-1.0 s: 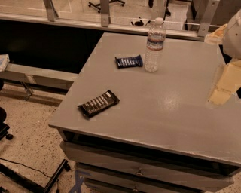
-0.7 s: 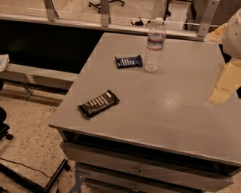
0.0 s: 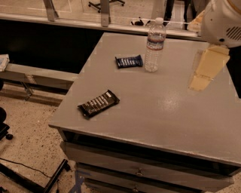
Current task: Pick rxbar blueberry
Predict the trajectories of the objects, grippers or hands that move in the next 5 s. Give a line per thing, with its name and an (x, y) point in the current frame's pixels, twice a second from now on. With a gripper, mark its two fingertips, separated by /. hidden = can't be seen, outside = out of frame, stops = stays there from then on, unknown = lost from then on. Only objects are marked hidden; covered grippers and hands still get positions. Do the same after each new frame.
robot gripper: (193, 92)/(187, 29) (177, 83)/(172, 24) (161, 75)/(157, 22) (149, 71)/(148, 24) (142, 69)/(142, 27) (139, 69)/(138, 31) (138, 70)/(137, 35) (136, 72)/(135, 38) (133, 76)/(133, 42) (131, 79)/(130, 45) (129, 80)/(127, 47)

